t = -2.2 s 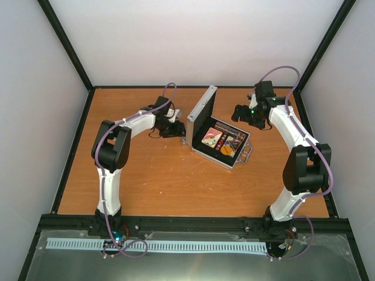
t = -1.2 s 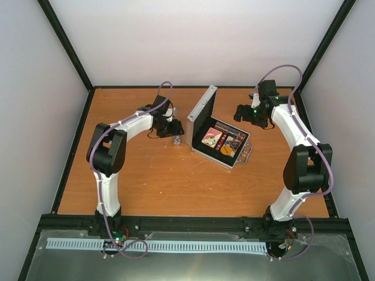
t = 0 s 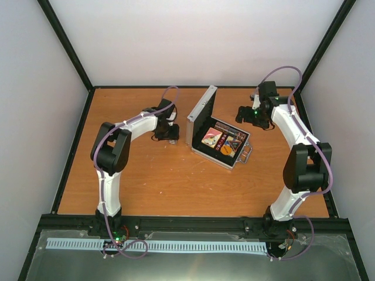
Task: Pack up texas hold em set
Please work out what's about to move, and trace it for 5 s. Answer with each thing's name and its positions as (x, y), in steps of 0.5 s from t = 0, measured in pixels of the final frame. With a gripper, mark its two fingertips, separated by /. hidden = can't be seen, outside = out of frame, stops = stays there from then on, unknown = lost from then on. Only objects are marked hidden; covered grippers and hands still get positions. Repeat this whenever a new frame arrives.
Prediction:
stack of poker chips: (173, 136) (168, 137) (173, 141) (188, 145) (204, 146) (212, 146) (213, 145) (212, 145) (216, 150) (209, 147) (206, 147)
robot's left gripper: (169, 138)/(178, 138) (167, 139)/(175, 139) (156, 129)/(165, 130) (184, 146)/(190, 153) (201, 148)/(207, 155) (209, 145)/(215, 153) (211, 145)/(216, 152) (202, 132)/(216, 146) (160, 116)/(181, 120) (157, 125)/(177, 126) (159, 130)/(179, 134)
robot's right gripper: (237, 120)/(255, 124) (237, 120)/(255, 126) (237, 108)/(255, 113) (232, 113)/(247, 119) (214, 132)/(225, 138) (209, 142)/(218, 147) (211, 143)/(215, 146) (212, 142)/(218, 144) (216, 147)/(222, 149) (207, 141)/(214, 144) (204, 141)/(211, 144)

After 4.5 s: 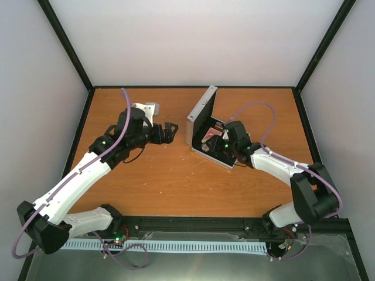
robot's left gripper: (157, 126)/(178, 127) (159, 130)/(179, 134) (161, 130)/(180, 135) (161, 131)/(180, 137) (161, 131)/(180, 137) (159, 130)/(179, 136) (159, 130)/(179, 136) (156, 129)/(176, 135) (156, 122)/(177, 127) (181, 107)/(199, 109) (185, 110)/(200, 107)
robot's right gripper: (207, 142)/(214, 144) (204, 141)/(211, 143) (202, 142)/(209, 144) (202, 142)/(214, 146) (213, 146)/(225, 149) (214, 148)/(219, 151) (212, 151)/(216, 154) (205, 149)/(210, 151) (209, 142)/(217, 146) (244, 135)/(253, 142) (245, 136)/(254, 144)

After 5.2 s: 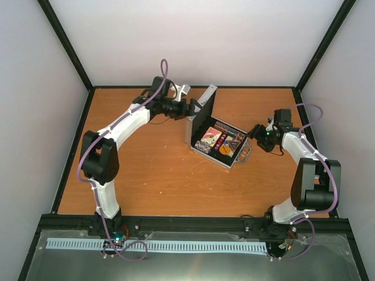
silver poker case: (214, 134) (221, 141) (221, 140) (221, 140) (219, 140) (208, 143) (197, 147) stops
robot's left gripper: (193, 115)/(206, 111) (220, 138)/(230, 139) (193, 123)/(206, 126) (180, 122)/(194, 125) (177, 128)/(191, 132) (175, 131)/(189, 135) (175, 128)/(191, 134) (172, 126)/(186, 133) (178, 131)/(189, 138) stops
robot's right gripper: (248, 135)/(258, 144) (250, 129)/(261, 139) (259, 119)/(270, 130) (248, 123)/(257, 132) (240, 124)/(248, 130) (222, 135)/(230, 139) (219, 138)/(231, 141) (216, 160)/(229, 163) (206, 159)/(217, 161) (206, 165)/(217, 165) (204, 166)/(215, 166)

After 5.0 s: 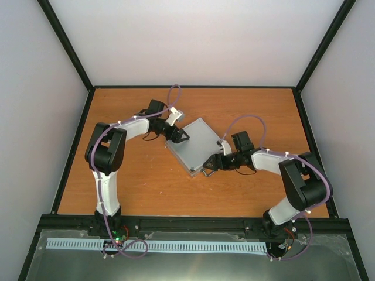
robot's right gripper: (204, 166)/(214, 166) (203, 166)/(213, 168) (201, 165)/(211, 170) (201, 161)/(210, 168) (201, 159)/(211, 167) (201, 158)/(210, 165) (206, 160)/(214, 165) (214, 166)/(216, 166) stops

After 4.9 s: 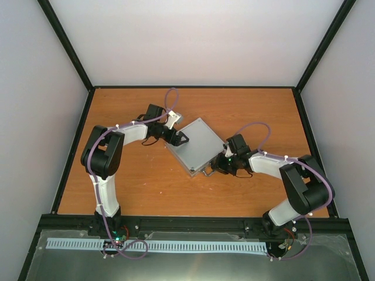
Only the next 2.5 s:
robot's left gripper: (179, 134)/(189, 141) (178, 135)/(188, 142) (177, 135)/(187, 142) (173, 135)/(185, 142) (173, 115)/(187, 124) (120, 124)/(136, 120)
robot's right gripper: (213, 168)/(213, 168) (212, 166)/(213, 166) (211, 166)/(212, 166) (217, 166)/(219, 167) (207, 129)/(220, 129) (256, 118)/(272, 123)

